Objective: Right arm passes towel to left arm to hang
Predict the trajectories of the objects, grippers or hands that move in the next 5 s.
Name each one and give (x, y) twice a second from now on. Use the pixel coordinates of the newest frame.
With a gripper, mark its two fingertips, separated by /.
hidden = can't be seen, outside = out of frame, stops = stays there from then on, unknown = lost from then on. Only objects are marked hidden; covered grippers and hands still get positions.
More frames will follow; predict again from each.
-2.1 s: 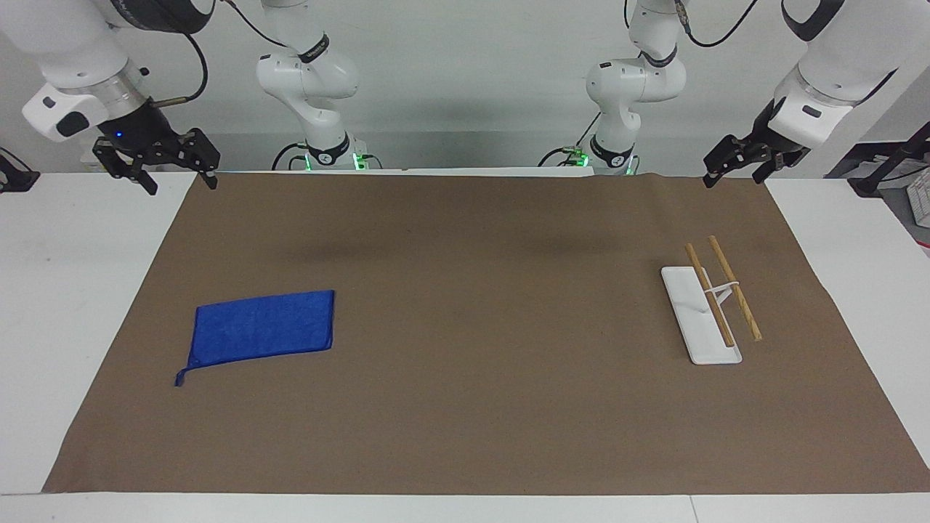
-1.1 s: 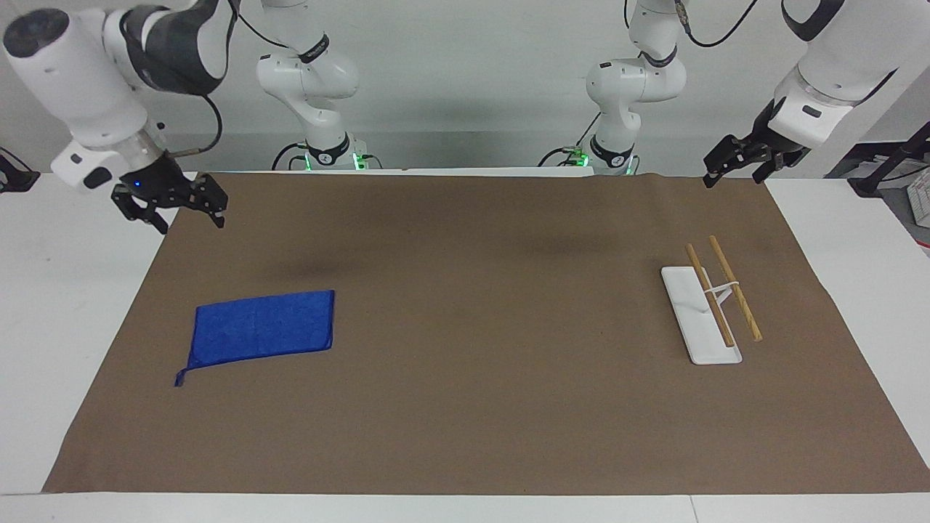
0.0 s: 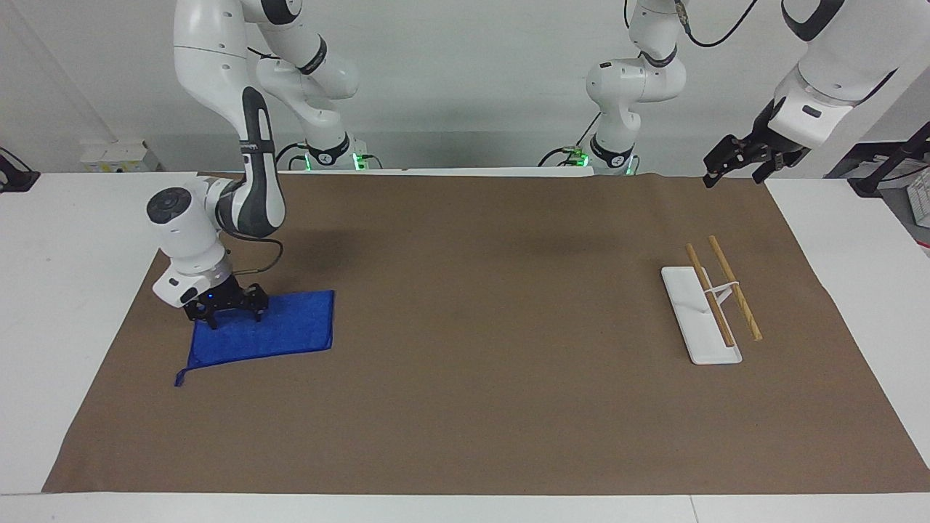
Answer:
blue towel: (263, 327) (264, 325) (290, 316) (367, 291) (478, 267) (525, 260) (549, 249) (573, 237) stops
robot's left gripper: (710, 183)/(756, 179) (710, 183)/(756, 179) (710, 183)/(756, 179) (710, 183)/(756, 179) (697, 192)/(733, 178) (644, 226)/(650, 198) (644, 226)/(650, 198) (641, 229)/(644, 199) (585, 237)/(593, 208) (604, 254)/(591, 222) (600, 257)/(588, 236)
robot's right gripper: (216, 328)/(257, 321) (234, 328)/(247, 326) (259, 313)/(265, 312) (351, 271)/(356, 273) (468, 250)/(471, 252) (533, 241)/(535, 244) (558, 222)/(560, 225) stops

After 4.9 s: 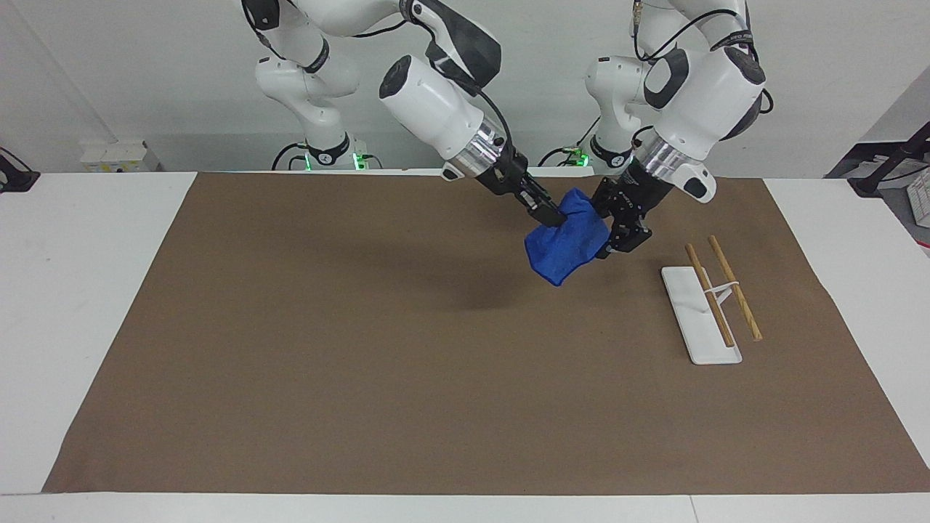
blue towel: (567, 238) (571, 241) (572, 243) (644, 288) (669, 287) (696, 298) (725, 305) (745, 307) (755, 305) (746, 305) (738, 304)
robot's left gripper: (601, 258)/(587, 234) (595, 249)/(595, 248) (598, 251)/(597, 250) (653, 269)/(652, 268) (676, 279)/(676, 278) (713, 290)/(712, 289) (747, 295)/(747, 294) (771, 297)/(770, 296) (795, 296)/(794, 295) (791, 291)/(790, 291) (783, 281)/(781, 280)
robot's right gripper: (562, 220)/(564, 223) (562, 220)/(564, 223) (558, 216)/(565, 228) (517, 233)/(545, 240) (387, 272)/(428, 269) (224, 240)/(272, 240) (182, 206)/(231, 206) (177, 204)/(226, 204) (178, 204)/(227, 204) (178, 204)/(227, 204) (180, 196)/(228, 197)

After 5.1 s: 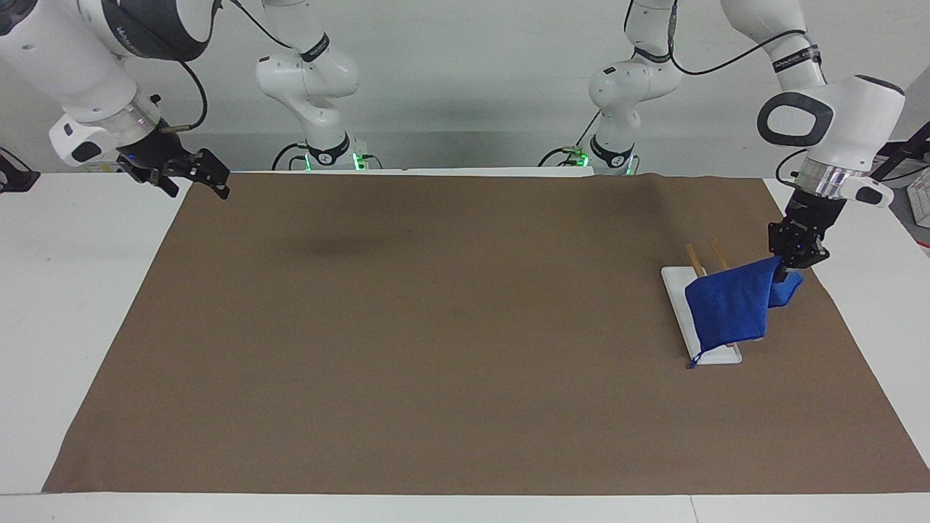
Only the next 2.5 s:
robot's left gripper: (780, 280)/(778, 278) (809, 279)/(785, 262) (863, 268)/(841, 240) (794, 218)/(823, 197) (729, 171)/(776, 165) (717, 176)/(764, 173)

